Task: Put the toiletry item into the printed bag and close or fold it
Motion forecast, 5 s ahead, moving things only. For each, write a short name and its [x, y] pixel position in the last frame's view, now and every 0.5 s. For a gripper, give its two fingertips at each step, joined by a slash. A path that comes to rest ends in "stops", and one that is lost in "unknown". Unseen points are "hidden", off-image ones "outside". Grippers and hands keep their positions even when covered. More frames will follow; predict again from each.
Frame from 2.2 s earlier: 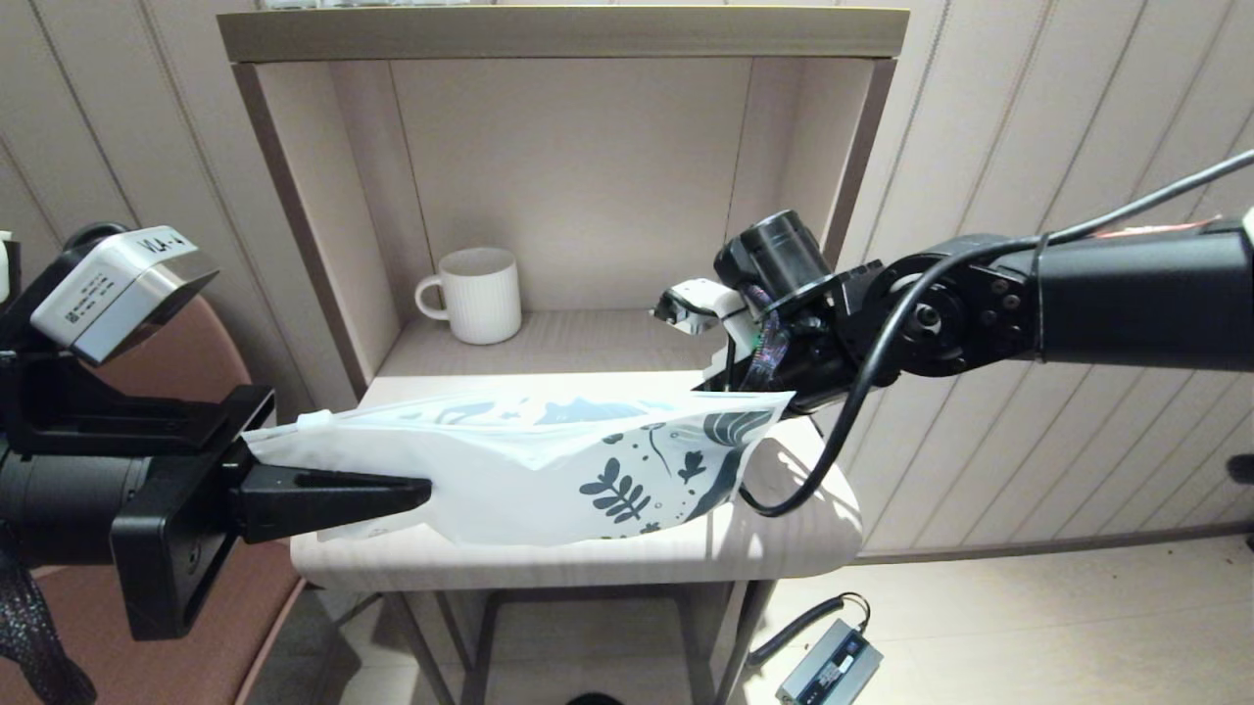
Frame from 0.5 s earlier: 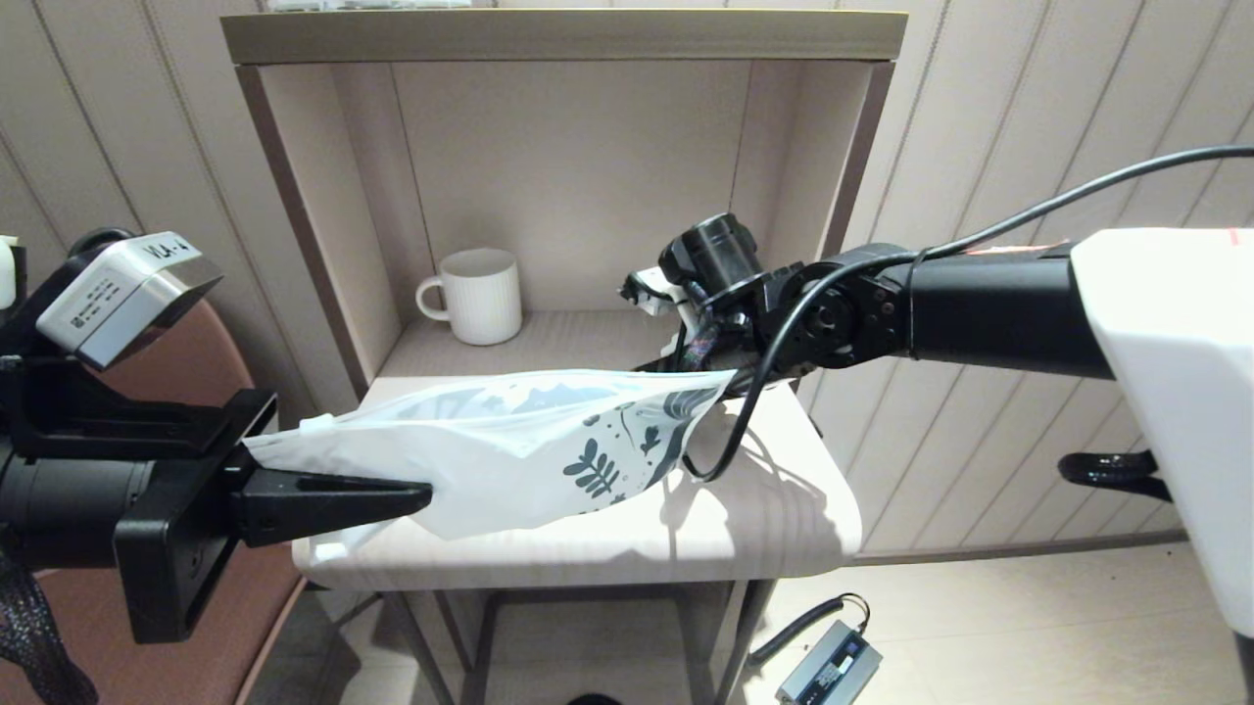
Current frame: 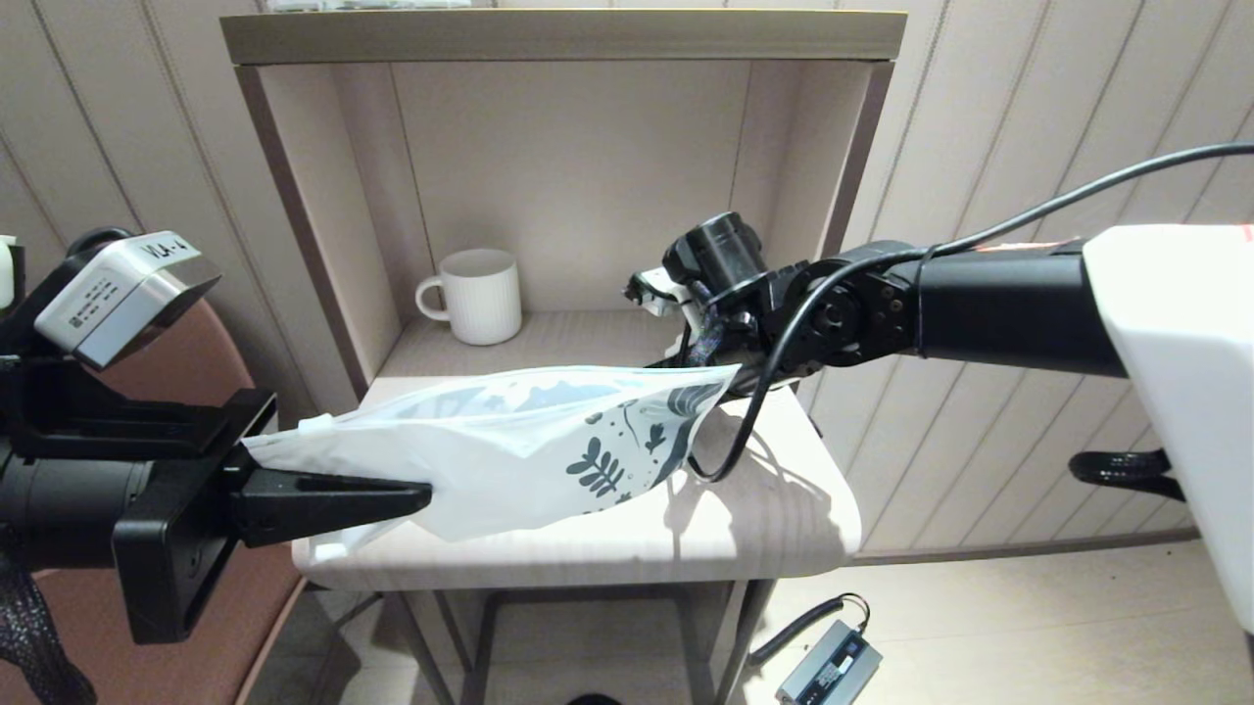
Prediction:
leaf-printed white zip bag: [507, 454] [515, 454] [530, 457] [539, 462] [544, 469] [551, 477] [556, 485] [556, 489] [556, 491] stops
small white toiletry packet: hidden hidden [688, 347] [671, 337] [642, 322] [617, 329] [619, 380] [637, 417] [629, 441] [605, 461] [585, 469]
robot's left gripper: [430, 487]/[430, 490] [435, 489]/[435, 492] [450, 489]/[450, 492] [461, 480]/[461, 482] [464, 479]/[465, 481] [478, 496]/[479, 498] [479, 498]/[480, 500] [481, 503]/[482, 506] stops
robot's right gripper: [639, 418]/[675, 403] [660, 405]/[662, 404] [682, 366]/[685, 365] [705, 311]/[708, 310] [682, 280]/[685, 279] [602, 331]/[606, 329] [607, 399]/[609, 396] [643, 430]/[644, 426] [627, 448]/[628, 444] [602, 471]/[603, 467] [585, 485]/[586, 481]

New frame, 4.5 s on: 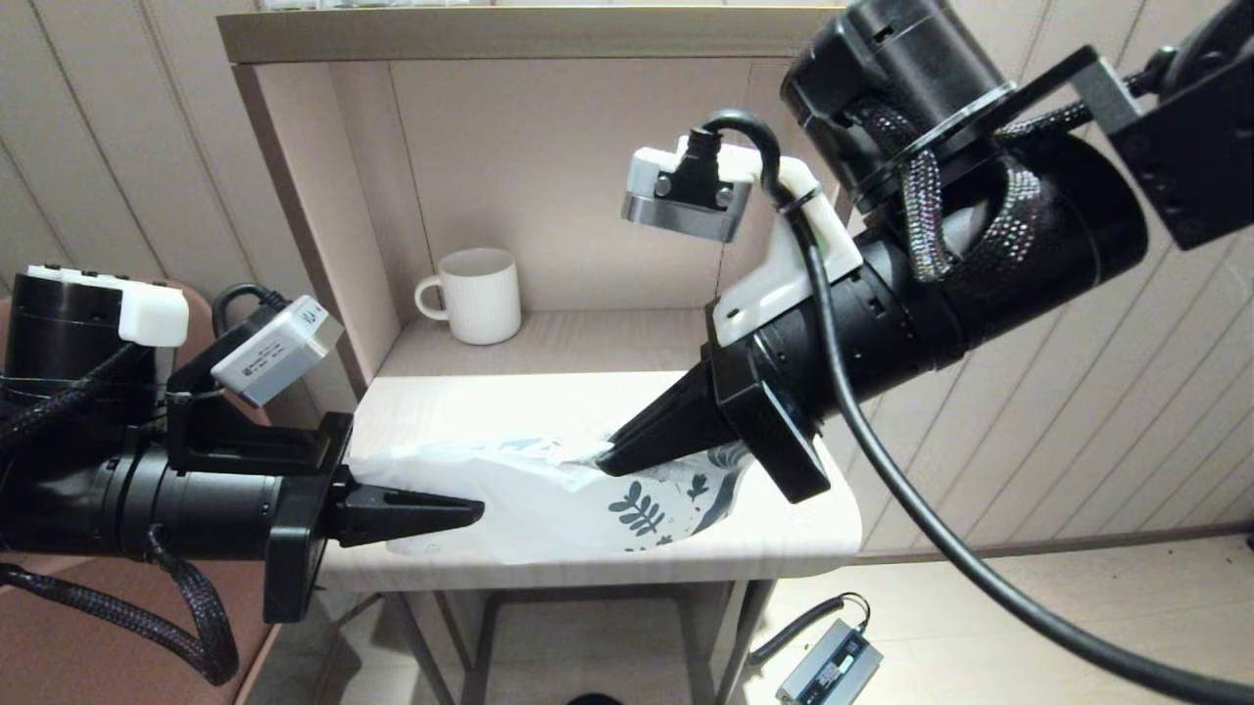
small white toiletry packet: [604, 462] [583, 470] [588, 454] [584, 454] [567, 480] [564, 480] [564, 476] [566, 469] [560, 468] [557, 476] [554, 480]
robot's right gripper: [600, 473]/[601, 469] [584, 483]/[585, 479] [595, 437]/[597, 432] [582, 466]/[583, 461] [569, 497]/[570, 492] [562, 498]/[564, 494] [566, 488]/[568, 484] [572, 471]/[574, 467] [562, 479]/[564, 475] [562, 489]/[564, 485] [559, 494]/[560, 490]

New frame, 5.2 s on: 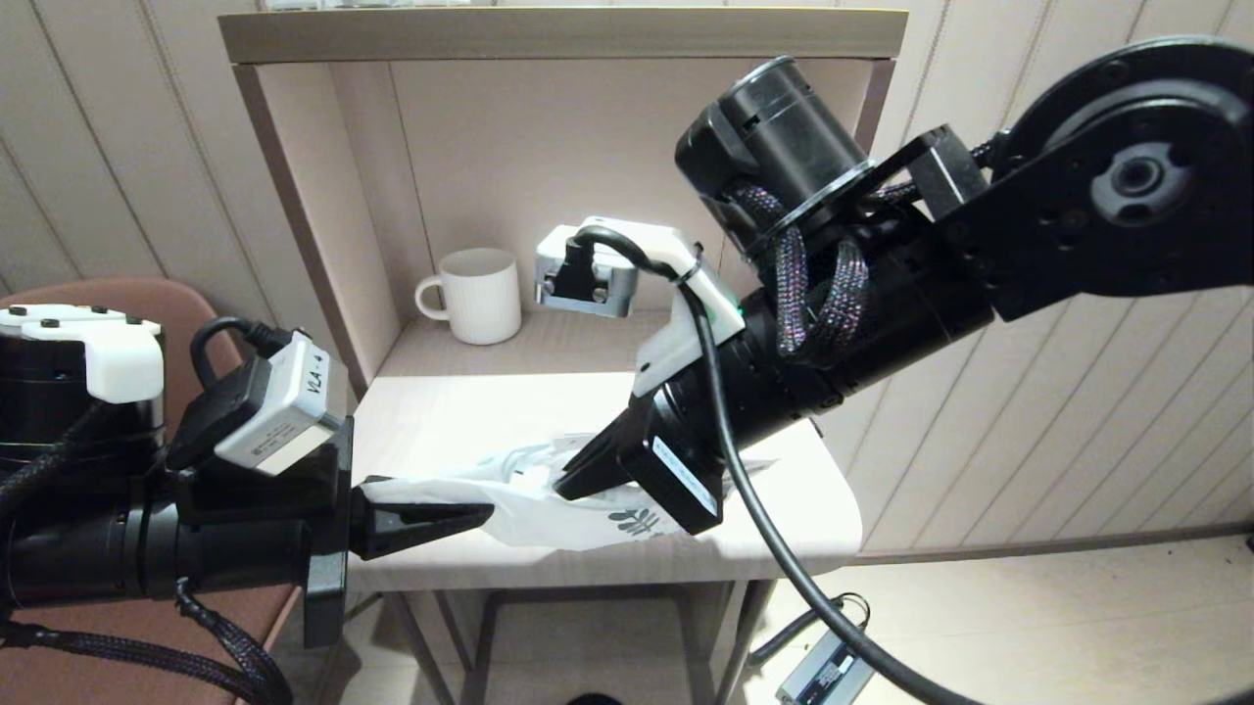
leaf-printed white zip bag: [551, 492] [551, 491] [562, 506] [603, 513] [617, 505] [601, 498] stops
robot's left gripper: [492, 503]/[493, 507] [492, 504]/[493, 508] [501, 514]/[501, 517] [530, 518]/[531, 521] [543, 514]/[544, 517] [534, 503]/[534, 506] stops
robot's right gripper: [558, 494]/[560, 490] [537, 527]/[567, 453] [526, 546]/[575, 405] [464, 513]/[542, 356] [505, 452]/[517, 427] [502, 450]/[506, 441] [491, 452]/[493, 446] [475, 485]/[491, 450] [429, 537]/[484, 425] [408, 550]/[479, 415] [405, 549]/[481, 405]

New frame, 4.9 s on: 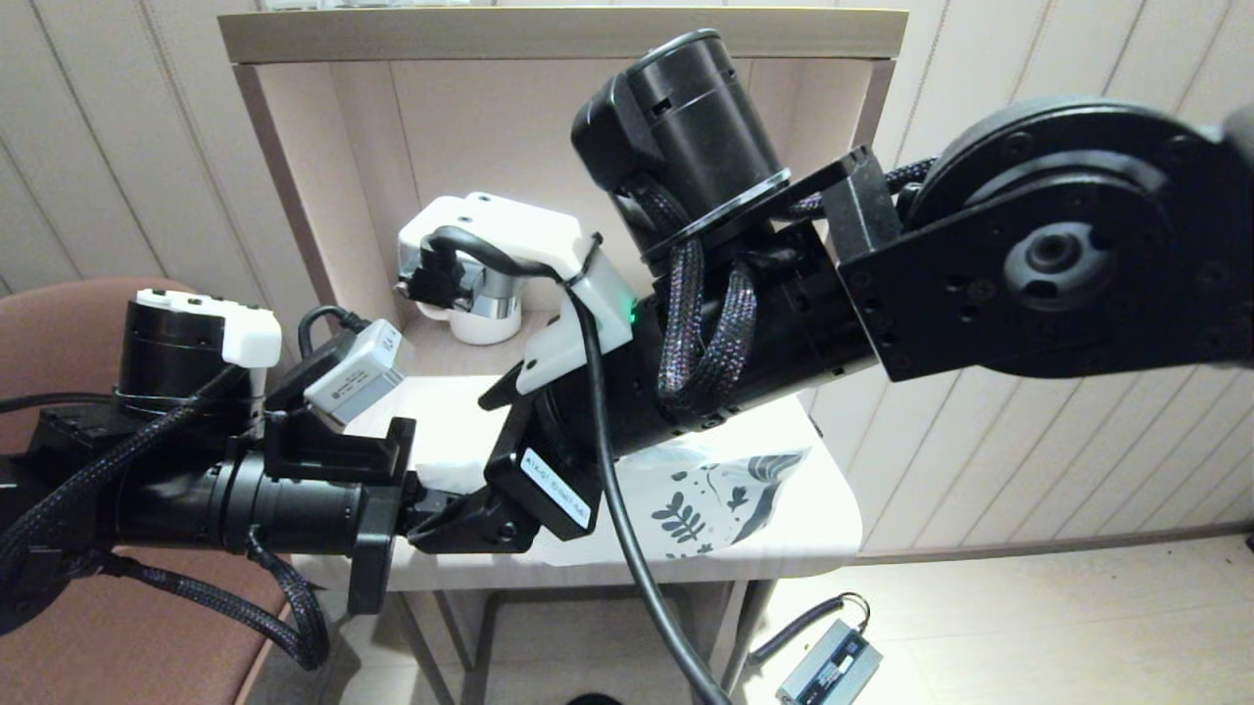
leaf-printed white zip bag: [600, 503] [602, 511] [605, 518] [606, 517] [607, 516] [608, 516] [613, 522] [615, 521] [615, 515] [602, 465] [589, 414]
robot's left gripper: [534, 508]/[534, 510] [535, 509]/[535, 512] [534, 509]/[534, 511] [534, 509]/[534, 511] [535, 511]/[535, 514] [535, 512]/[535, 515] [536, 514]/[536, 517] [540, 518]/[540, 521] [541, 522]/[542, 525] [543, 527]/[543, 530] [534, 471]/[534, 473]
robot's right gripper: [404, 549]/[481, 406] [432, 514]/[471, 439] [451, 481]/[455, 472] [495, 484]/[499, 476] [585, 455]/[588, 447] [695, 457]/[697, 451] [783, 464]/[784, 458] [810, 463]/[812, 456] [789, 447]/[791, 441] [781, 470]/[795, 416] [804, 409]/[832, 335]

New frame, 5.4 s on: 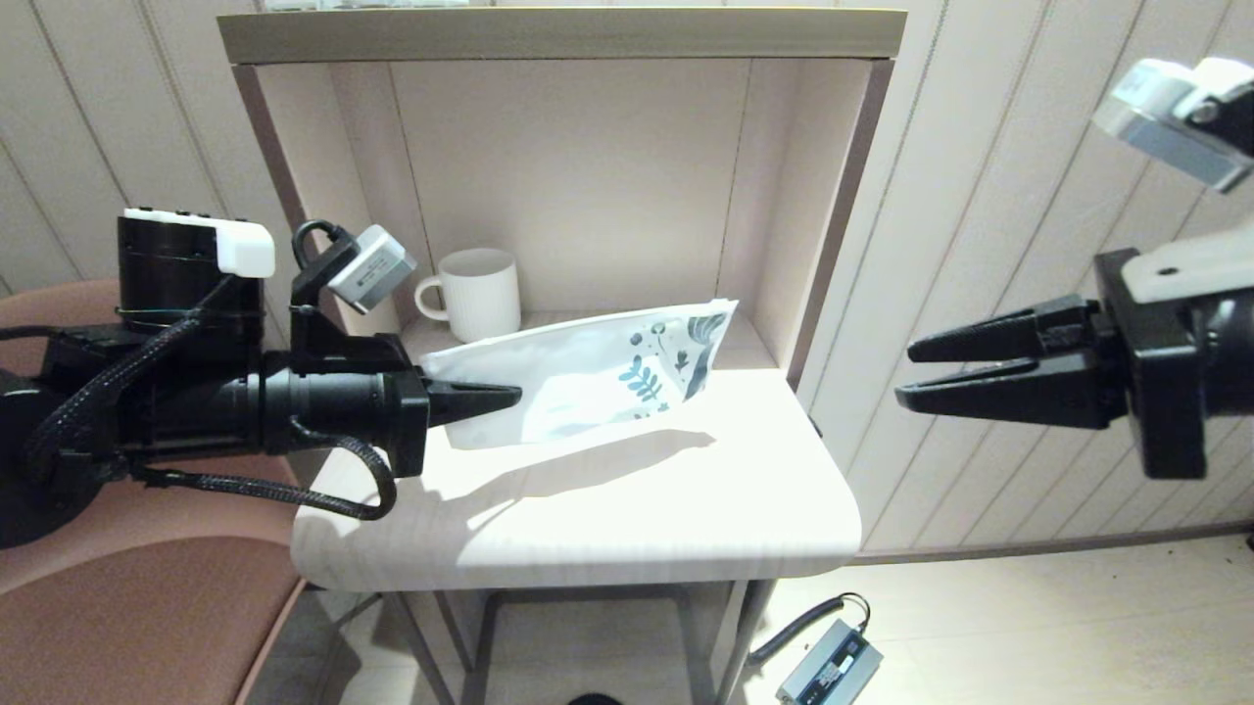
leaf-printed white zip bag: [578, 374] [578, 378] [574, 384] [567, 391] [560, 398] stops
robot's left gripper: [519, 392]/[520, 393] [530, 381]/[532, 382] [516, 370]/[547, 394] [452, 306]/[502, 340] [338, 275]/[378, 305] outside outside outside outside outside outside
robot's right gripper: [903, 393]/[914, 355] [997, 443]/[998, 439] [1005, 456]/[1005, 452] [1004, 473]/[1004, 468] [1083, 464]/[1083, 459] outside outside outside outside stops

